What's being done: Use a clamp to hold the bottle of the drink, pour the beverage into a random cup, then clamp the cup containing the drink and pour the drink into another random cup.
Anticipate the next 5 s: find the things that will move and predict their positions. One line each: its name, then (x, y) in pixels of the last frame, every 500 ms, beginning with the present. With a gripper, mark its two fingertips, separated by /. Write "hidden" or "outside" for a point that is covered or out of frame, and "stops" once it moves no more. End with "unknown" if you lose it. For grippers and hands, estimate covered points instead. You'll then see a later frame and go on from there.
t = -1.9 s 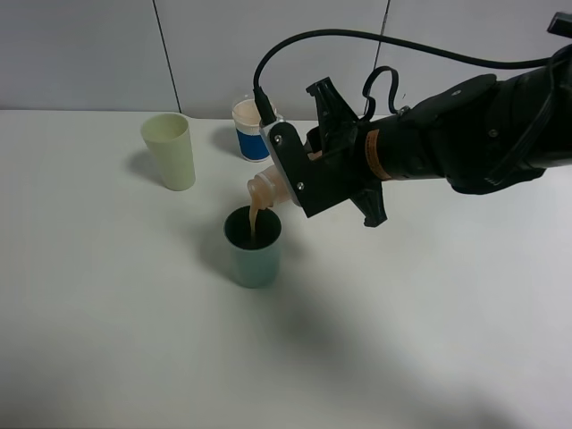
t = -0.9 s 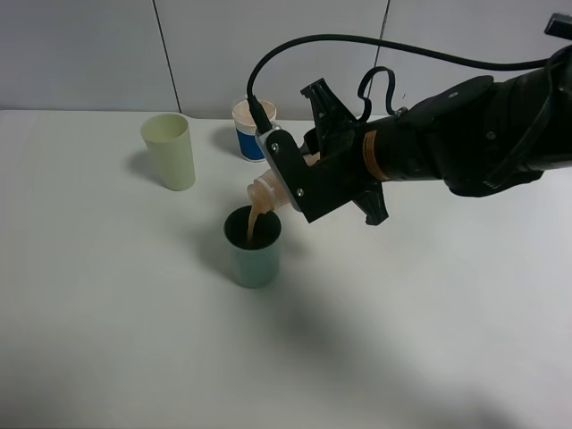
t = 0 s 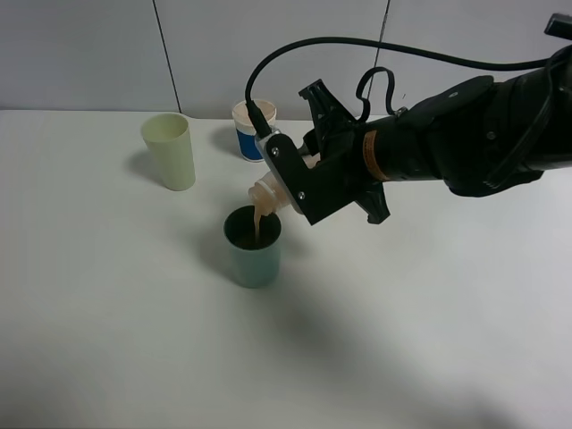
clear drink bottle with pink label: (317, 167) (319, 166) (319, 165) (318, 165) (316, 162) (314, 159) (311, 157) (299, 163) stops
right gripper: (328, 189)/(304, 145) (332, 187)/(304, 146) (333, 186)/(303, 147) (332, 184)/(302, 146) (329, 182)/(300, 143) (325, 180)/(297, 140) (322, 179)/(294, 138) (311, 185)/(281, 143) (313, 183)/(285, 140) stops

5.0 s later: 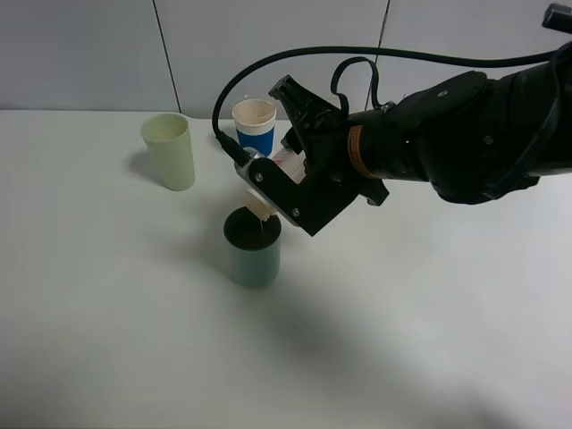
clear drink bottle with pink label: (298, 162) (299, 160) (302, 148) (319, 135) (355, 121) (373, 120) (387, 121) (392, 133) (409, 130) (442, 122) (443, 130)
right gripper: (315, 181)/(283, 141) (313, 181)/(285, 140) (310, 176)/(301, 120) (318, 163)/(329, 108) (340, 140)/(372, 104) (354, 138)/(391, 106) (367, 139)/(405, 109) (370, 150)/(410, 124) (385, 147)/(428, 130) (414, 137)/(462, 126) (415, 141)/(463, 133)

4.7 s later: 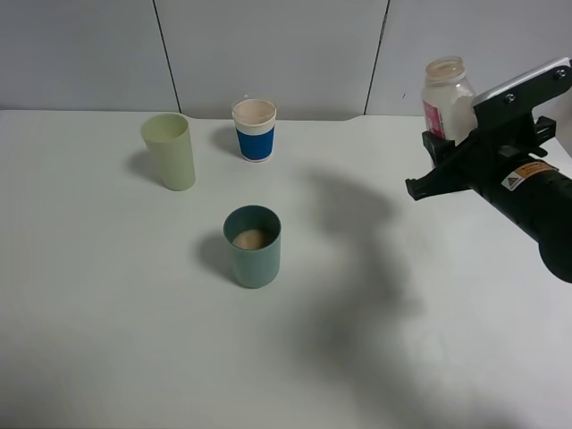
clear drink bottle with pink label: (454, 122) (437, 134) (419, 146) (402, 158) (384, 154) (378, 145) (374, 139) (374, 139) (374, 139) (376, 141) (378, 146)
right gripper: (425, 135)/(475, 126) (410, 144)/(457, 136) (395, 154)/(439, 147) (380, 163)/(422, 157) (364, 159)/(404, 154) (358, 150)/(397, 147) (354, 143)/(393, 142) (353, 142)/(392, 143) (353, 142)/(392, 143) (352, 146)/(393, 148) (348, 156)/(396, 160)

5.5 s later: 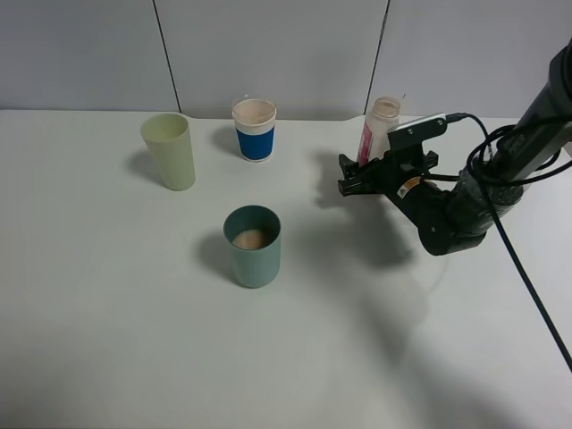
right gripper: (341, 156)/(402, 158) (359, 156)/(420, 156) (385, 136)/(453, 136) (412, 78)/(489, 82) (450, 39)/(537, 44) (474, 93)/(561, 86) (527, 97)/(570, 103) outside outside outside outside

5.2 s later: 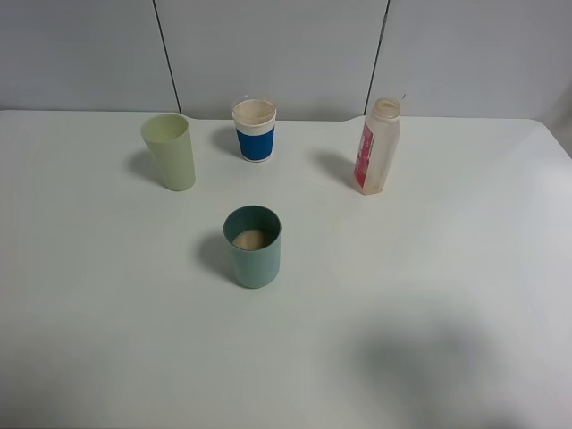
left gripper: outside outside outside outside outside outside outside outside (46, 193)/(0, 154) (100, 219)/(32, 175) (143, 221)/(73, 179)

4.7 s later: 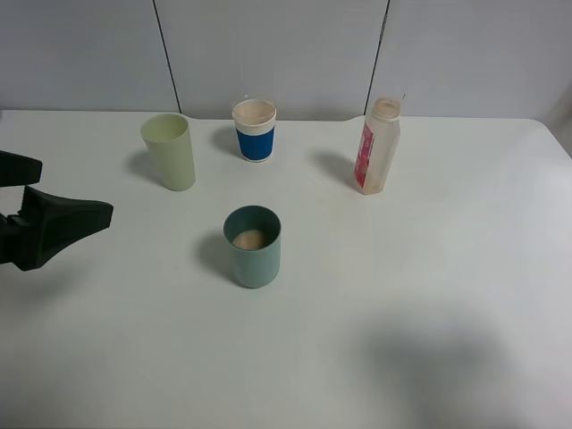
left gripper: (112, 215)/(41, 171) (161, 224)/(92, 184) (197, 235)/(130, 198) (205, 250)/(141, 215) (224, 262)/(164, 226) (239, 271)/(183, 229) (242, 293)/(190, 248) (249, 296)/(198, 251) (259, 292)/(209, 247) (269, 288)/(220, 243) (283, 279)/(231, 236)

